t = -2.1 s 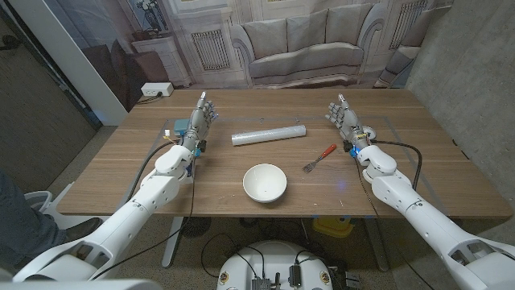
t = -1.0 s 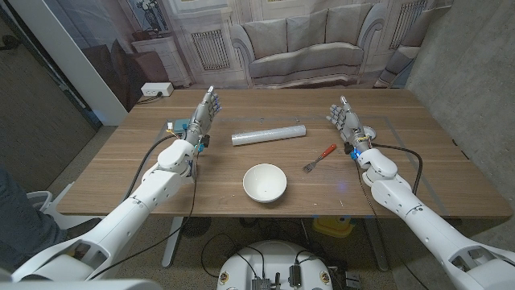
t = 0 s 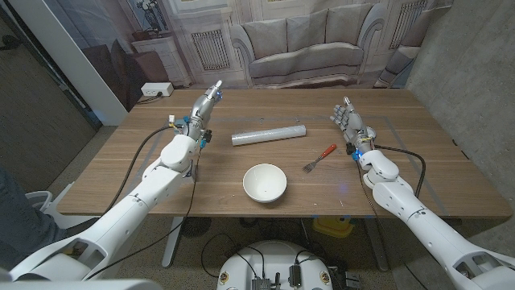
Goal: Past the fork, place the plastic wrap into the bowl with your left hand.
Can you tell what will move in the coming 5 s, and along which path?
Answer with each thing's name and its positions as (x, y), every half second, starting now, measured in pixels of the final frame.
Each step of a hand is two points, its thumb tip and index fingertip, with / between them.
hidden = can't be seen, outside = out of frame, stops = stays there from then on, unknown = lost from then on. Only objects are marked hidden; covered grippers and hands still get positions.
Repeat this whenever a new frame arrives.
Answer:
left robot hand: (220, 81)/(220, 88) (225, 79)/(220, 80) (230, 77)/(223, 75) (237, 78)/(226, 72) (243, 80)/(230, 71) (250, 83)/(235, 70) (257, 86)/(239, 70) (263, 89)/(244, 70) (268, 94)/(250, 71) (270, 99)/(254, 74) (270, 105)/(256, 79)

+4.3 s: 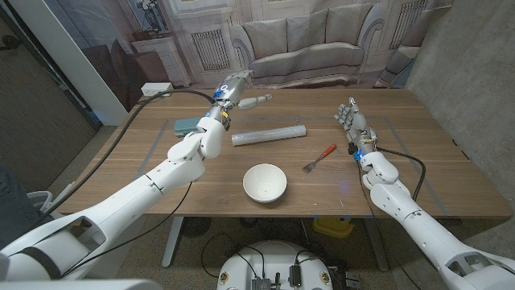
left robot hand: (270, 97)/(253, 72) (270, 102)/(255, 77) (270, 108)/(258, 82) (271, 114)/(260, 86) (271, 119)/(261, 90) (271, 123)/(263, 94) (272, 127)/(266, 98) (273, 131)/(268, 103) (274, 134)/(269, 107) (275, 137)/(270, 111) (275, 140)/(271, 114)

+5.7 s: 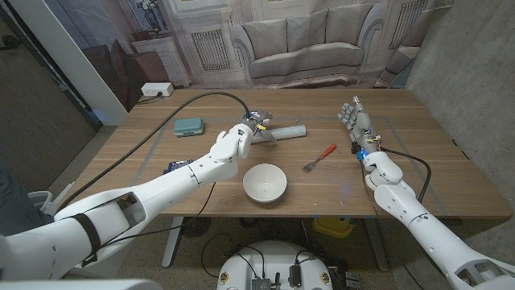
roll of plastic wrap: (269, 135) (269, 135) (269, 135) (269, 135) (270, 135) (271, 135) (270, 135) (267, 133) (264, 131) (259, 130) (256, 130)
left robot hand: (275, 142)/(272, 117) (275, 142)/(272, 119) (275, 143)/(273, 122) (275, 143)/(274, 126) (276, 142)/(276, 127) (276, 141)/(278, 127) (275, 141)/(277, 126) (272, 140)/(274, 125) (268, 139)/(271, 124) (265, 139)/(267, 123) (262, 139)/(264, 122)

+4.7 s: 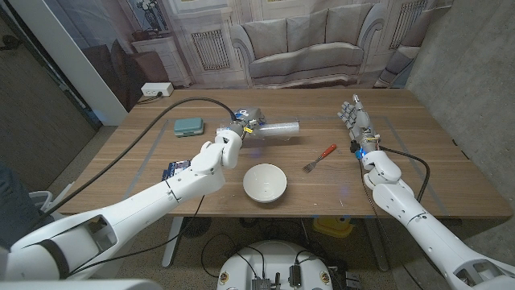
roll of plastic wrap: (257, 130) (255, 130) (252, 130) (253, 130) (255, 132) (258, 134) (260, 138) (261, 142) (263, 146) (266, 153) (270, 162)
left robot hand: (263, 139)/(266, 122) (260, 139)/(263, 122) (258, 139)/(260, 122) (257, 140)/(260, 122) (258, 142)/(261, 124) (260, 145)/(263, 126) (259, 148)/(264, 129) (257, 152)/(265, 133) (257, 155)/(266, 137) (257, 162)/(269, 144) (260, 170)/(271, 153)
right robot hand: (355, 95)/(345, 103) (356, 95)/(346, 103) (359, 94)/(348, 103) (362, 95)/(351, 104) (364, 96)/(353, 105) stops

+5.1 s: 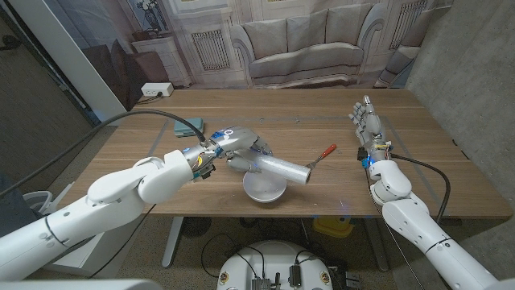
roll of plastic wrap: (271, 164) (275, 172) (275, 175) (274, 177) (273, 178) stops
left robot hand: (260, 172)/(271, 155) (262, 178)/(274, 164) (262, 180)/(275, 166) (261, 182)/(275, 168) stops

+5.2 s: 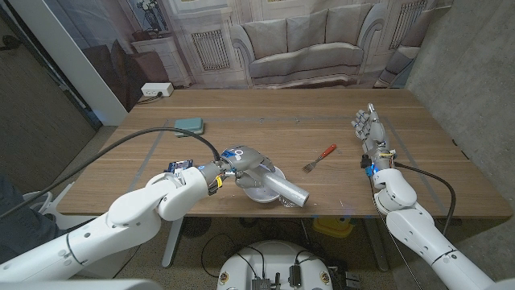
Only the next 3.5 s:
left robot hand: (261, 185)/(274, 171) (261, 185)/(274, 169) (261, 185)/(275, 167) (259, 183)/(274, 163) (256, 179)/(271, 159) (253, 176)/(268, 155) (255, 167)/(268, 144) (257, 155)/(268, 131)

